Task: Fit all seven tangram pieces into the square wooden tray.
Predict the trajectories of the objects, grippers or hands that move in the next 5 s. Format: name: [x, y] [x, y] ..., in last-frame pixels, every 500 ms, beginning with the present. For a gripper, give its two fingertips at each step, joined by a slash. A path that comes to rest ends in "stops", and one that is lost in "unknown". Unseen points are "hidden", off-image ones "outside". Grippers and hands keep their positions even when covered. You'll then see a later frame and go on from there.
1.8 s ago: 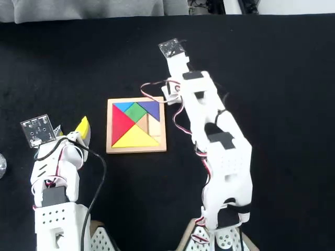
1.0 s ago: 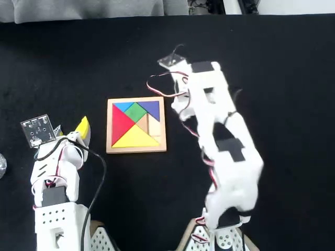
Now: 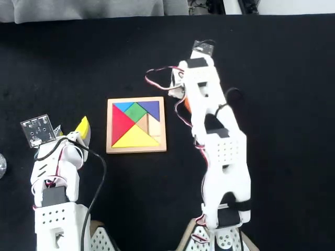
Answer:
orange parallelogram tangram piece: [192, 99] [186, 94] [174, 96] [162, 112] [156, 127] stops
left gripper: [60, 125]/[85, 116] [60, 125]/[85, 116] [60, 125]/[85, 116] [60, 125]/[85, 116] [60, 125]/[85, 116] [60, 125]/[85, 116] [60, 125]/[85, 116] [61, 125]/[86, 116] [63, 125]/[88, 117] [65, 126]/[90, 118] [66, 126]/[92, 119]
right gripper: [185, 97]/[198, 99] [180, 93]/[193, 95] [167, 96]/[181, 96] [155, 113]/[169, 110] [150, 128]/[162, 125] [149, 128]/[162, 125] [148, 129]/[162, 125] [150, 123]/[165, 118] [165, 107]/[179, 103] [179, 91]/[193, 88] [192, 91]/[205, 88]

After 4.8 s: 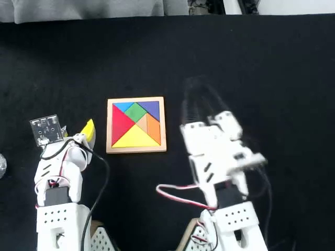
left gripper: [66, 126]/[92, 119] [67, 126]/[92, 119] [67, 126]/[93, 119] [68, 125]/[93, 119] [63, 105]/[93, 99] [68, 138]/[103, 143] [68, 128]/[83, 128] [79, 158]/[85, 158] [80, 169]/[84, 169] stops
right gripper: [188, 82]/[202, 78] [198, 106]/[209, 103] [209, 130]/[216, 128] [222, 165]/[227, 165] stops

